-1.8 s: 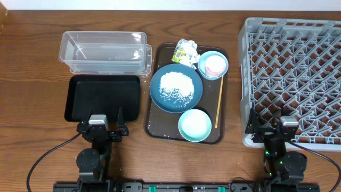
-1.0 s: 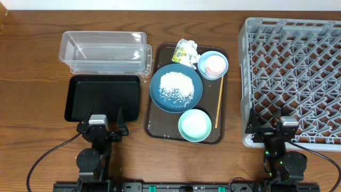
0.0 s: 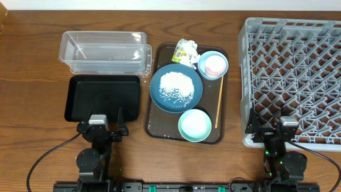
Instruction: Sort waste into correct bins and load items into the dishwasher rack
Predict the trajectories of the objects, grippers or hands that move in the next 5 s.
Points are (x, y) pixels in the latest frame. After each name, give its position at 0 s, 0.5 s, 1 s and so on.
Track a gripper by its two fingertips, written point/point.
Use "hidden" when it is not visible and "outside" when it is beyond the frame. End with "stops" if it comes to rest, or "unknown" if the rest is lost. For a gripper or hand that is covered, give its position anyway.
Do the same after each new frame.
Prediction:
robot's left gripper: (92, 109)/(120, 109) (92, 109)/(120, 109) (92, 109)/(120, 109) (92, 109)/(120, 109) (111, 101)/(137, 112) (117, 96)/(141, 107) (125, 64)/(147, 65) (147, 81)/(174, 85) (175, 80)/(200, 91) (188, 77)/(209, 87) (191, 85)/(209, 93)

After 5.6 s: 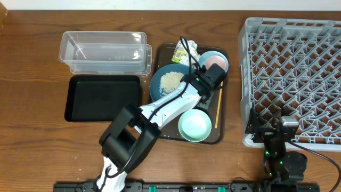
large blue plate: (176, 88) (176, 88) (175, 88) (174, 88) (172, 82) (169, 75) (164, 70) (154, 74) (144, 77) (136, 80) (134, 79)
pile of white rice: (176, 86) (176, 86) (175, 86) (175, 86) (171, 81) (167, 74) (161, 71) (150, 77) (139, 84) (130, 89) (128, 89)
robot's left gripper: (191, 93)/(204, 99) (192, 95)/(204, 100) (195, 96)/(202, 99) (198, 97)/(200, 98) (200, 91)/(201, 91) (200, 86)/(201, 87) (181, 66)/(182, 66) (159, 62)/(159, 62) (156, 66)/(157, 66) (150, 63)/(151, 62) (144, 67)/(144, 66)

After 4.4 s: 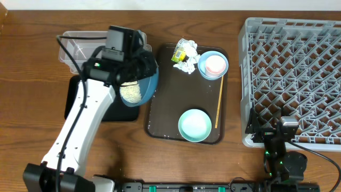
large blue plate: (137, 80) (134, 79) (132, 79) (127, 80) (122, 80) (116, 78) (109, 79) (103, 79) (98, 78) (95, 79) (94, 80)
pile of white rice: (131, 89) (128, 89) (126, 90) (120, 92) (115, 95) (112, 98) stops
robot's left gripper: (154, 64)/(155, 64) (146, 65)/(146, 64) (138, 64)/(139, 63) (134, 62)/(134, 62) (121, 64)/(121, 63) (114, 62)/(114, 62) (103, 67)/(103, 67) (95, 66)/(95, 65) (88, 65)/(88, 65) (81, 68)/(81, 67) (84, 67)/(84, 67)

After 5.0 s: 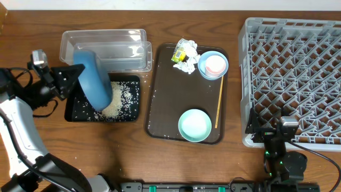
large blue plate: (93, 81) (99, 79) (97, 81) (104, 79) (111, 75) (108, 75) (111, 84) (108, 85) (99, 83) (112, 79) (150, 75)
robot's left gripper: (84, 67)/(84, 67) (94, 67)/(94, 67) (106, 77)/(106, 76) (106, 68)/(107, 68) (106, 64)/(106, 64) (100, 66)/(100, 66) (108, 69)/(108, 69) (125, 76)/(126, 76) (129, 77)/(130, 77) (151, 77)/(152, 77) (183, 74)/(184, 74)

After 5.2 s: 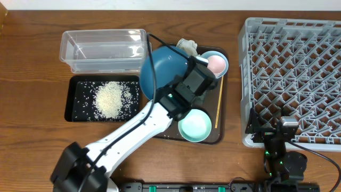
large blue plate: (168, 75) (175, 85) (176, 89) (178, 94) (176, 95) (175, 96) stops
mint green bowl: (194, 125) (194, 125) (197, 126) (204, 127) stops
robot's left gripper: (195, 80)/(195, 81) (200, 90)/(201, 91) (202, 96)/(203, 96) (204, 104)/(204, 104) (194, 101)/(209, 107) (171, 67)/(194, 73) (163, 45)/(185, 49) (171, 59)/(191, 65) (173, 61)/(190, 66) (178, 65)/(182, 66) (178, 67)/(179, 67)

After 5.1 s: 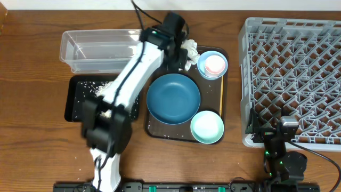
light blue bowl: (213, 65) (213, 65) (213, 65) (213, 65) (213, 65) (212, 65) (210, 63) (205, 62) (203, 65) (208, 69) (212, 73)
robot's left gripper: (178, 61)/(179, 61) (145, 38)/(145, 38) (106, 36)/(115, 33) (131, 33)/(148, 30) (179, 37)/(196, 38) (186, 58)/(201, 58) (185, 64)/(196, 61) (187, 64)/(193, 62) (189, 74)/(195, 73) (197, 80)/(208, 80) (183, 57)/(197, 56)

